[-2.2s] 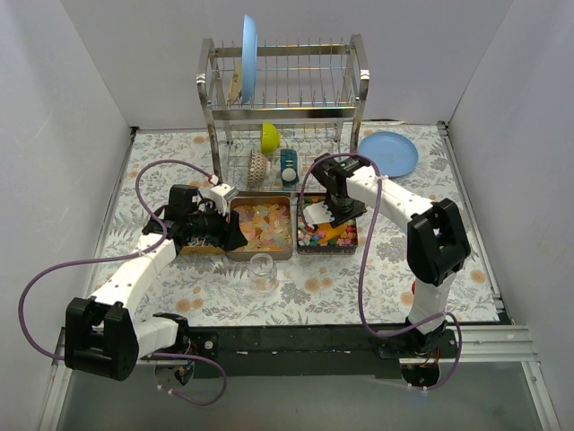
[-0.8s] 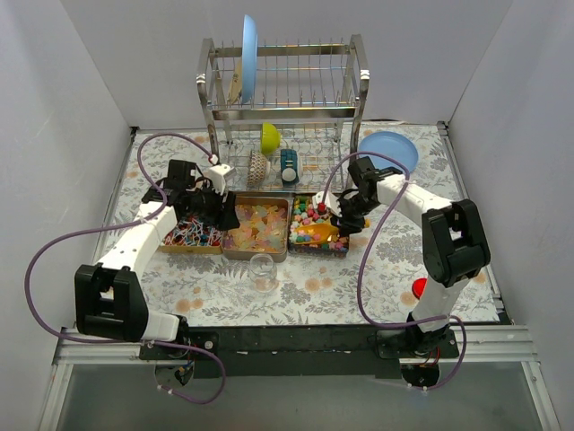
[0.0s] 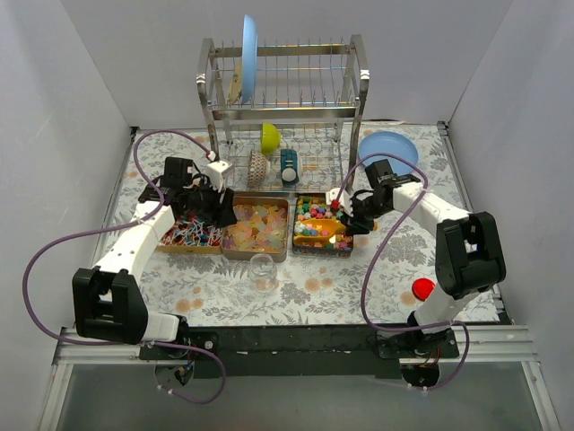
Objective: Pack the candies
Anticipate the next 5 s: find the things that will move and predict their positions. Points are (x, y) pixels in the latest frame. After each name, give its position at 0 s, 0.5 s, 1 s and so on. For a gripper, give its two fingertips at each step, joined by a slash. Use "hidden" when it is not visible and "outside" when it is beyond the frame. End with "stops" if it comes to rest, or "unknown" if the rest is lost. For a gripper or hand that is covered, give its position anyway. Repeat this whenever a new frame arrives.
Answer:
orange plastic scoop: (327, 228) (325, 221) (308, 228) (302, 240) (296, 244) (290, 247) (283, 249) (281, 247) (277, 238) (270, 224) (262, 218)
robot's left gripper: (224, 213)/(236, 220) (221, 210)/(235, 218) (217, 220)/(238, 227) (203, 222)/(228, 229) (199, 227)/(224, 234) (195, 225)/(221, 232) (194, 224)/(220, 231) (196, 223)/(222, 230) (207, 220)/(229, 228) (229, 215)/(243, 223) (240, 215)/(243, 217)
robot's right gripper: (346, 233)/(345, 226) (347, 227)/(347, 220) (329, 234)/(328, 225) (325, 236)/(322, 228) (321, 234)/(317, 226) (316, 233)/(311, 225) (310, 234)/(304, 227) (307, 226)/(302, 219) (309, 223)/(304, 216) (302, 214)/(299, 206) (289, 210)/(286, 201)

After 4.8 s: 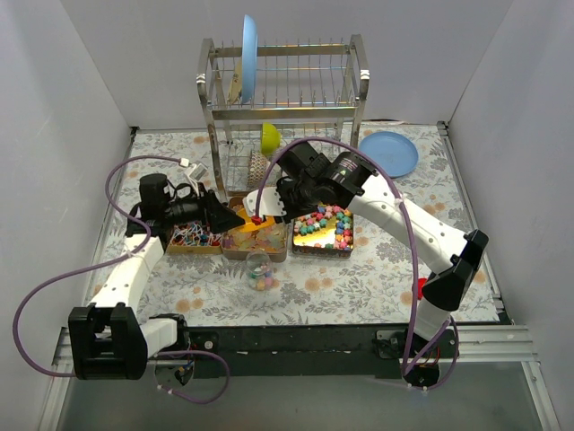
orange plastic scoop: (262, 219) (264, 216) (267, 215) (266, 218) (327, 202) (348, 211) (348, 216) (340, 217) (331, 218) (328, 210) (333, 217)
robot's left gripper: (235, 213)/(245, 220) (245, 215)/(245, 215) (246, 216)/(246, 216) (244, 213)/(246, 214) (236, 204)/(243, 207) (235, 206)/(243, 209) (235, 210)/(243, 212) (236, 213)/(243, 215) stops
robot's right gripper: (292, 210)/(289, 201) (293, 215)/(291, 206) (292, 219)/(290, 210) (289, 221)/(288, 212) (351, 202)/(350, 194) (371, 213)/(370, 206) (369, 221)/(370, 214) (355, 220)/(356, 213) (353, 227)/(352, 220) (354, 205)/(352, 198) (366, 197)/(362, 190)

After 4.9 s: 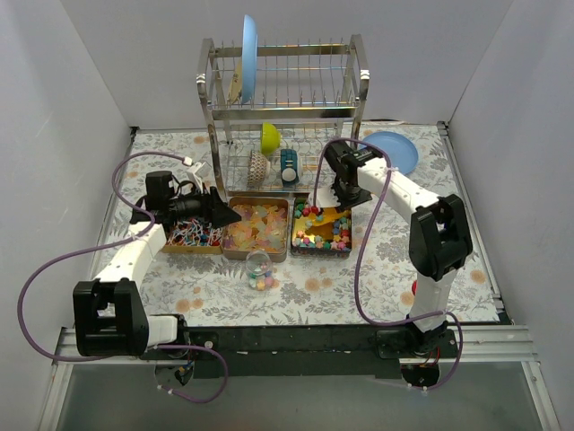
orange plastic scoop: (334, 214) (330, 226) (326, 232) (322, 237) (322, 238) (323, 223) (307, 222) (287, 232) (280, 245) hidden hidden
tin of colorful star candies: (321, 226) (327, 227) (324, 230) (321, 233) (324, 236) stops
robot's left gripper: (233, 213)/(241, 217) (232, 216)/(241, 220) (233, 222)/(241, 226) (233, 221)/(241, 225) (233, 215)/(241, 219) (228, 204)/(236, 208) (220, 219)/(237, 223) (212, 225)/(234, 230) (206, 226)/(230, 230) (206, 225)/(230, 227) (215, 226)/(233, 229)
robot's right gripper: (364, 201)/(361, 194) (372, 197)/(366, 192) (357, 199)/(351, 194) (350, 222)/(346, 217) (348, 238)/(345, 231) (349, 237)/(346, 231) (335, 215)/(333, 207) (323, 216)/(319, 209) (315, 220)/(309, 213) (308, 211)/(301, 205) (307, 205)/(301, 198)

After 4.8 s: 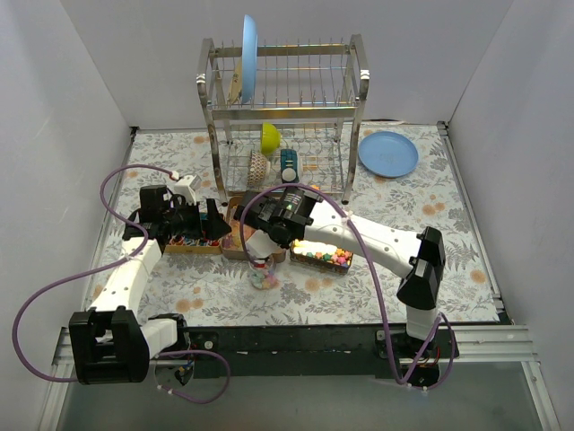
orange plastic scoop: hidden hidden (327, 218) (338, 215) (343, 216) (342, 219) (326, 220) (302, 215) (295, 212) (302, 215) (305, 214)
tin of colorful star candies: (326, 238) (326, 238) (326, 238) (329, 237) (346, 234) stops
tin of gummy candies: (256, 228) (256, 228) (256, 228) (262, 229) (282, 230) stops
robot's left gripper: (208, 225)/(231, 228) (241, 225)/(243, 226) (269, 231)/(270, 233) (290, 234)/(292, 236) (315, 241)/(317, 243) (305, 229)/(315, 244) (273, 210)/(282, 214) (282, 210)/(286, 210) (284, 208)/(284, 208) (283, 214)/(283, 214) (283, 215)/(283, 214)
robot's right gripper: (303, 208)/(296, 202) (350, 195)/(349, 186) (370, 226)/(372, 217) (378, 227)/(380, 219) (379, 227)/(382, 218) (383, 234)/(385, 225) (365, 228)/(366, 219) (340, 219)/(341, 210) (331, 217)/(332, 208) (322, 231)/(323, 209) (319, 226)/(319, 216)

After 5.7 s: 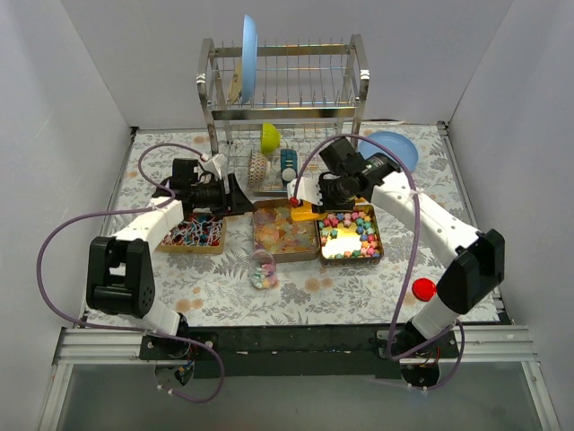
orange plastic scoop: (316, 209) (302, 216) (291, 224) (289, 236) (287, 234) (288, 234) (289, 236) (287, 233) (286, 230) stops
robot's left gripper: (245, 212)/(256, 208) (245, 241)/(247, 241) (252, 252)/(253, 251) (256, 257)/(257, 257) (257, 261)/(258, 261) (257, 262)/(258, 261) (260, 261)/(261, 261) (261, 260)/(262, 260) (261, 260)/(262, 259) (259, 256)/(260, 255) (251, 249)/(254, 248)
robot's right gripper: (333, 210)/(332, 201) (328, 195)/(325, 187) (326, 202)/(321, 195) (317, 210)/(312, 204) (310, 216)/(305, 209) (318, 220)/(315, 212) (321, 230)/(320, 222) (309, 228)/(309, 221) (307, 232)/(307, 225) (302, 233)/(302, 226) (300, 234)/(301, 227)

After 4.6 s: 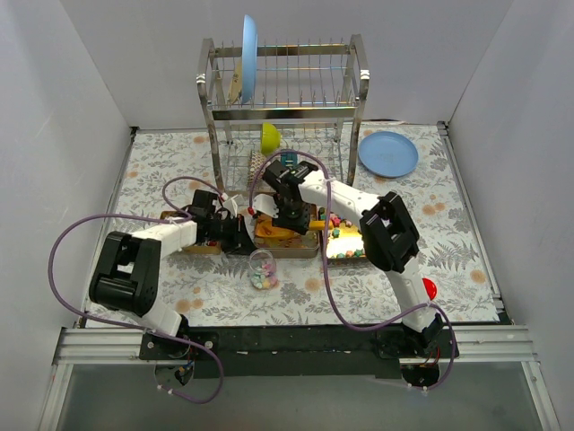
orange plastic scoop: (284, 229) (283, 230) (294, 217) (298, 216) (295, 232) (287, 240) hidden hidden hidden (304, 197) (310, 190)
tin of colorful star candies: (350, 234) (352, 234) (352, 234) (352, 234) (352, 234) (352, 234) (352, 234) (352, 234) (352, 234) (355, 233) (366, 231)
tin of gummy candies: (286, 227) (285, 227) (285, 227) (285, 227) (285, 227) (285, 227) (285, 227) (285, 227) (285, 227) (289, 228) (303, 229)
tin of lollipops: (190, 233) (190, 233) (190, 233) (190, 233) (190, 233) (190, 233) (190, 233) (190, 233) (196, 233) (213, 235) (233, 234)
robot's left gripper: (259, 253)/(260, 253) (250, 249)/(253, 249) (244, 240)/(251, 241) (228, 231)/(242, 231) (210, 229)/(227, 228) (205, 229)/(223, 226) (202, 225)/(220, 221) (205, 231)/(215, 227) (218, 238)/(224, 237) (242, 240)/(247, 240) (270, 243)/(276, 245)
robot's right gripper: (302, 233)/(302, 226) (301, 234)/(301, 228) (310, 227)/(312, 220) (318, 219)/(319, 211) (326, 233)/(323, 224) (315, 230)/(311, 222) (311, 226)/(306, 218) (310, 222)/(304, 215) (311, 210)/(307, 201) (342, 192)/(341, 182) (347, 190)/(347, 180)

